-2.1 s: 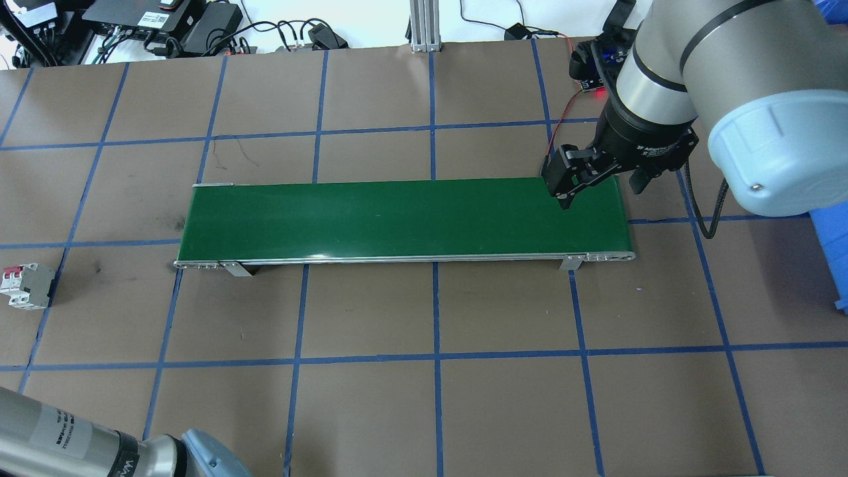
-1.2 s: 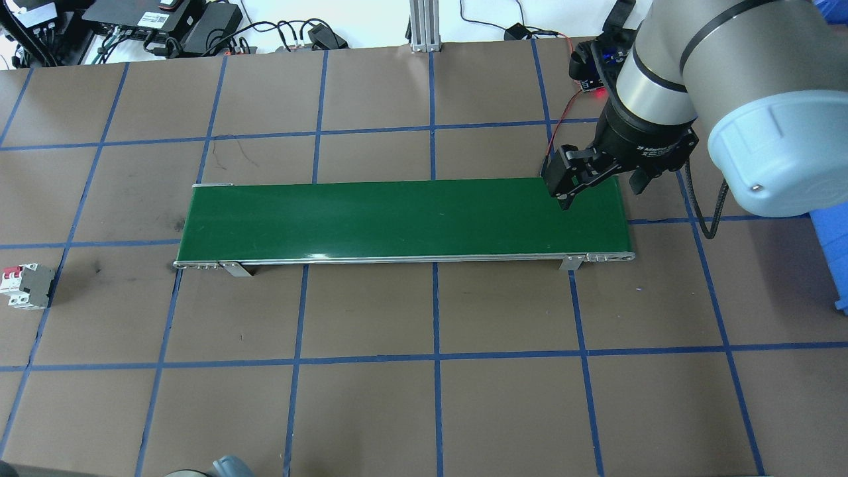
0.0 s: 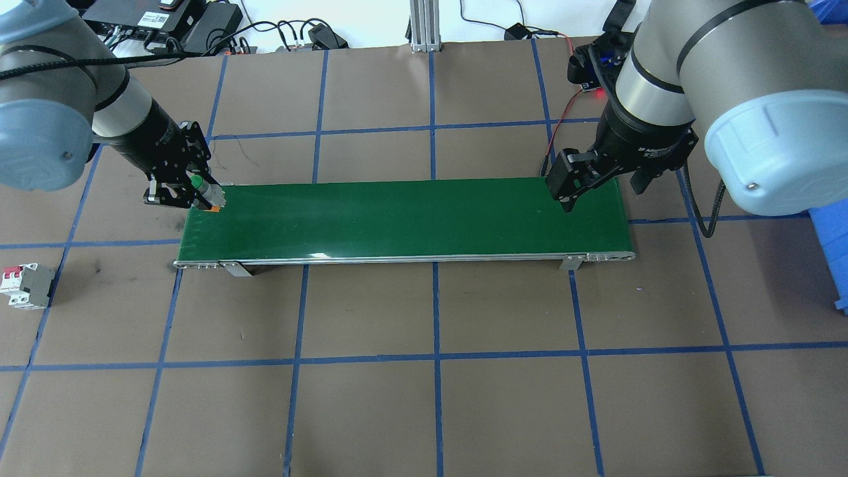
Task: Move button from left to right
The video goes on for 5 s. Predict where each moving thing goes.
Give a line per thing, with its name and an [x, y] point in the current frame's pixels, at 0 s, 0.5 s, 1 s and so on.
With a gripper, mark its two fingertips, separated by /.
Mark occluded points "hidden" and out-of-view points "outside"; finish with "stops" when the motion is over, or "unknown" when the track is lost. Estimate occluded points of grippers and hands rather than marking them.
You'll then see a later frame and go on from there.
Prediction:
green push button with white and orange body: [208, 195] [225, 207] [228, 206] [227, 202] [231, 207] [266, 208] [304, 208] [339, 207] [377, 206] [416, 205] [454, 204]
left gripper: [203, 205]/[216, 184] [220, 216]/[232, 196] [223, 217]/[234, 197] [221, 212]/[233, 192] [222, 218]/[235, 197] [213, 221]/[235, 186] [180, 219]/[225, 180] [143, 189]/[211, 169] [144, 162]/[223, 153] [153, 145]/[235, 138] [154, 146]/[237, 139]
right gripper: [567, 211]/[637, 193] [567, 212]/[637, 195] [566, 213]/[636, 196] [563, 213]/[632, 196] [562, 212]/[631, 194] [559, 208]/[629, 191] [545, 205]/[610, 194] [528, 204]/[588, 205] [514, 204]/[573, 215] [498, 196]/[555, 212] [474, 187]/[528, 204]

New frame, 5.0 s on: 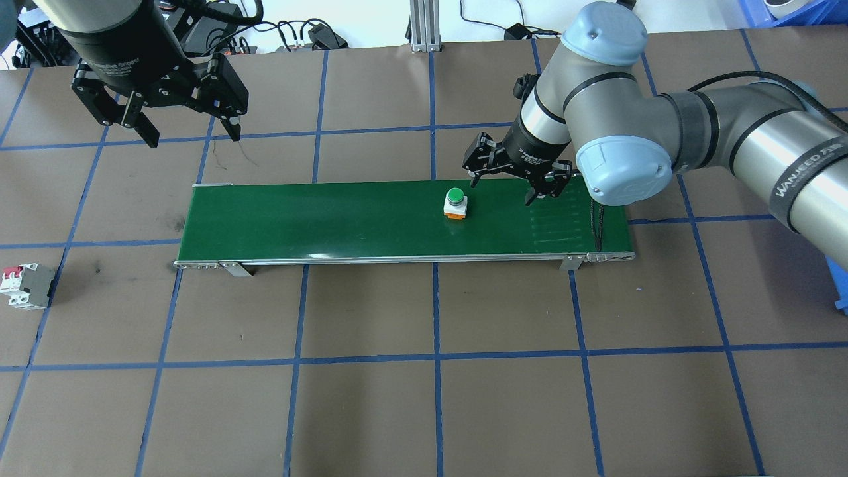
green push button with white and orange body: [456, 204] [498, 203] [542, 195] [629, 173] [774, 173] hidden hidden hidden hidden hidden hidden
right gripper: [473, 187]/[527, 204] [478, 194]/[528, 204] [527, 203]/[556, 204] [620, 183]/[640, 175] [722, 178]/[723, 158] outside outside outside outside outside [789, 177]/[818, 153]

